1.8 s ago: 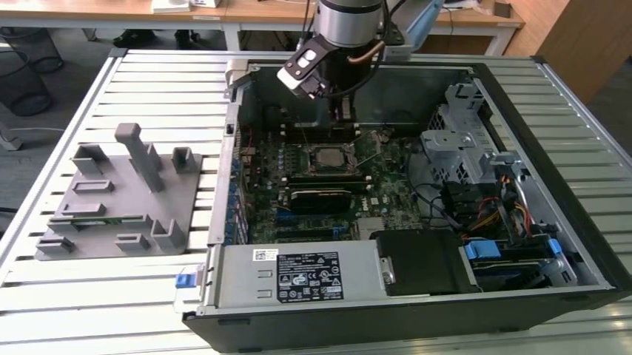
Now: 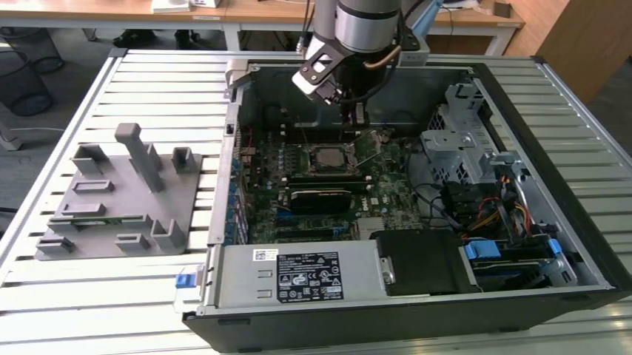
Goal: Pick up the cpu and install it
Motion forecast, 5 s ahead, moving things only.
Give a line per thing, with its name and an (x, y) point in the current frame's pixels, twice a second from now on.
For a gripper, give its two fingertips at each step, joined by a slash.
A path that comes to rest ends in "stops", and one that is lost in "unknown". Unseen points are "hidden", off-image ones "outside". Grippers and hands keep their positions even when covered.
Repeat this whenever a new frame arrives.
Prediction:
gripper: (345, 143)/(345, 143) (351, 143)/(350, 143) (354, 143)/(354, 143) (356, 143)/(356, 143) (361, 143)/(361, 143) (364, 143)/(364, 143) (368, 143)/(368, 143) (372, 143)/(372, 143) (375, 143)/(375, 143) (378, 143)/(378, 143) (382, 142)/(382, 142)

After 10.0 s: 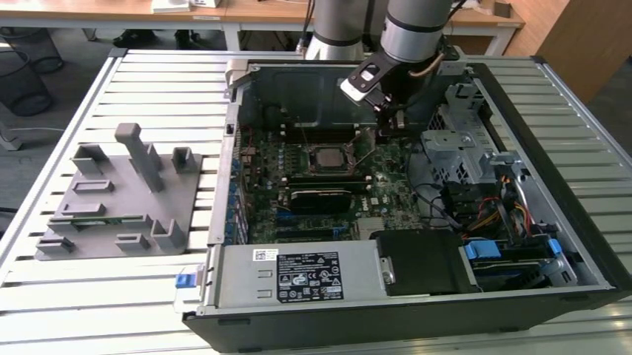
metal CPU socket lever: (367, 152) (367, 152) (366, 152) (364, 150) (362, 149) (360, 148) (358, 148) (356, 147) (353, 147) (351, 147) (348, 147)
gripper: (379, 146)/(378, 146) (377, 145)/(377, 145) (376, 145)/(376, 144) (373, 144)/(373, 144) (371, 144)/(370, 144) (367, 145)/(367, 144) (364, 145)/(364, 144) (363, 145)/(363, 144) (361, 145)/(361, 144) (357, 145)/(357, 145) (352, 145)/(352, 145)

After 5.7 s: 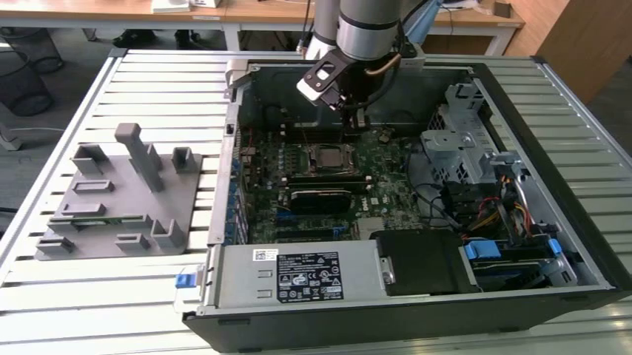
metal CPU socket lever: (345, 147) (343, 148) (341, 149) (338, 151) (335, 153) (333, 155) (331, 157) (330, 160) (330, 162) stops
gripper: (345, 146)/(345, 145) (342, 146)/(342, 146) (337, 147)/(337, 147) (332, 148)/(332, 148) (327, 148)/(327, 148) (322, 150)/(322, 150) (319, 153)/(319, 153) (318, 156)/(318, 155) (316, 157)/(316, 157) stops

